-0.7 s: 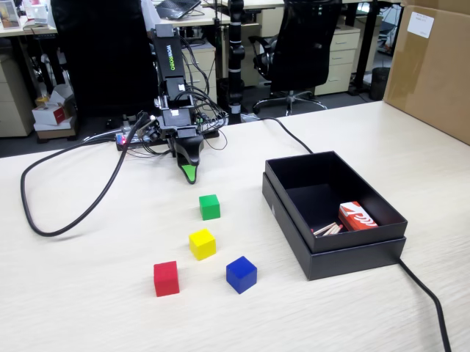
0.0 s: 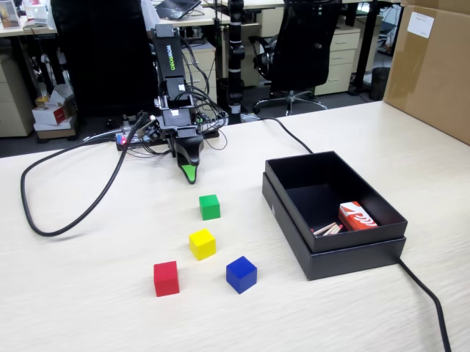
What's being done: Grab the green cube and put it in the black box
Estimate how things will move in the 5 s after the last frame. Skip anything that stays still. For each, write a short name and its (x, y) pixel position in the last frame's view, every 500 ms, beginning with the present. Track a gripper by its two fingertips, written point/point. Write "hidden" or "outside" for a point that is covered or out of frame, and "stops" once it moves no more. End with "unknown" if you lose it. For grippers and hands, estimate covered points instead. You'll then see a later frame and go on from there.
green cube: (209, 207) (209, 207) (209, 207) (209, 207) (209, 207) (209, 207) (223, 181) (246, 138) (280, 128) (306, 167) (302, 193)
black and green robot gripper: (192, 183)/(195, 164) (192, 183)/(195, 164) (192, 183)/(195, 164) (192, 178)/(197, 168) (196, 180)/(201, 181) (203, 196)/(207, 204) (219, 181)/(225, 189) (241, 142)/(249, 147) (274, 134)/(284, 138) (300, 174)/(310, 178) (296, 197)/(307, 199)

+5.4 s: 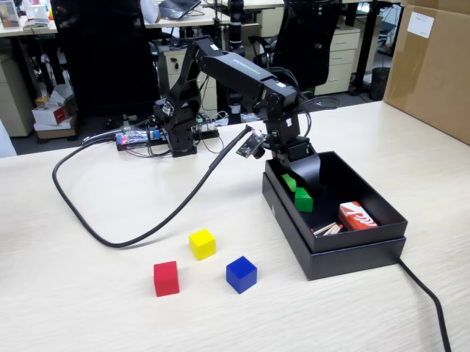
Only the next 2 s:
black and green robot gripper: (295, 193)/(315, 194) (281, 150)/(308, 133) (210, 151)/(220, 140) (188, 164)/(190, 153) (187, 179)/(188, 164)

